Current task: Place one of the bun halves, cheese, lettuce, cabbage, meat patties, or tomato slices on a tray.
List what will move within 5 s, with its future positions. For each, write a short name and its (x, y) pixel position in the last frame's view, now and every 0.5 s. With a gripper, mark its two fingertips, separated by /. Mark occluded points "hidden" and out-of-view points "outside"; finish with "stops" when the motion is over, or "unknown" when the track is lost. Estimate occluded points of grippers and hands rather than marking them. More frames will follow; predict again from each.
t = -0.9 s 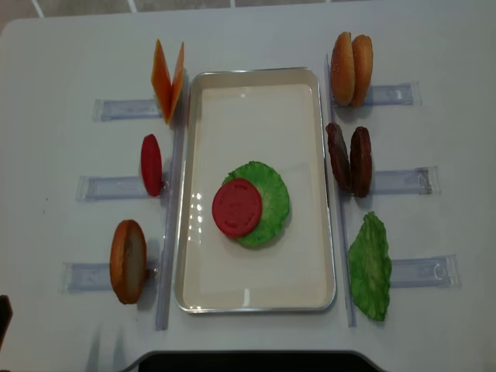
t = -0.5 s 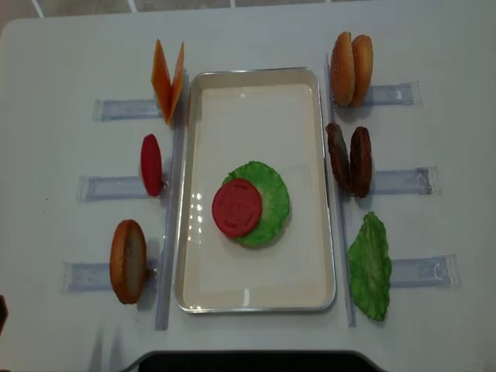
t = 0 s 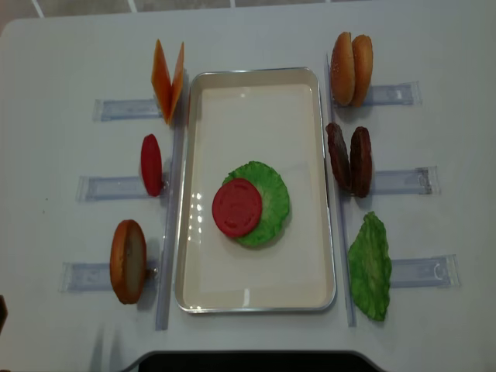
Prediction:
brown meat patty: (339, 157) (339, 157) (339, 157) (339, 157) (339, 157) (339, 157) (340, 158) (330, 142) (278, 139) (235, 168) (229, 193)
black robot gripper: outside outside outside (424, 95)/(465, 95) (368, 112)/(408, 110) (318, 138)/(356, 133) (323, 154)/(350, 151) (322, 140)/(337, 139) (272, 133)/(284, 135) (227, 160)/(238, 164) (220, 186)/(232, 190)

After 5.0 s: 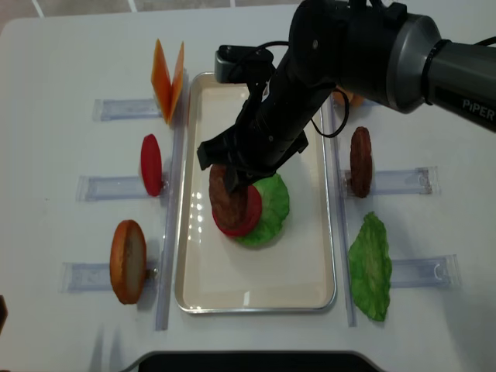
brown meat patty: (229, 194) (230, 191) (233, 189) (234, 193) (239, 193) (245, 194) (250, 194) stops
black robot gripper: (220, 186)/(232, 191) (222, 180)/(233, 184) (224, 178)/(236, 182) (225, 183)/(237, 187) (229, 190)/(240, 189) (232, 197)/(243, 191) (239, 202)/(250, 195) (247, 199)/(256, 194) outside outside outside

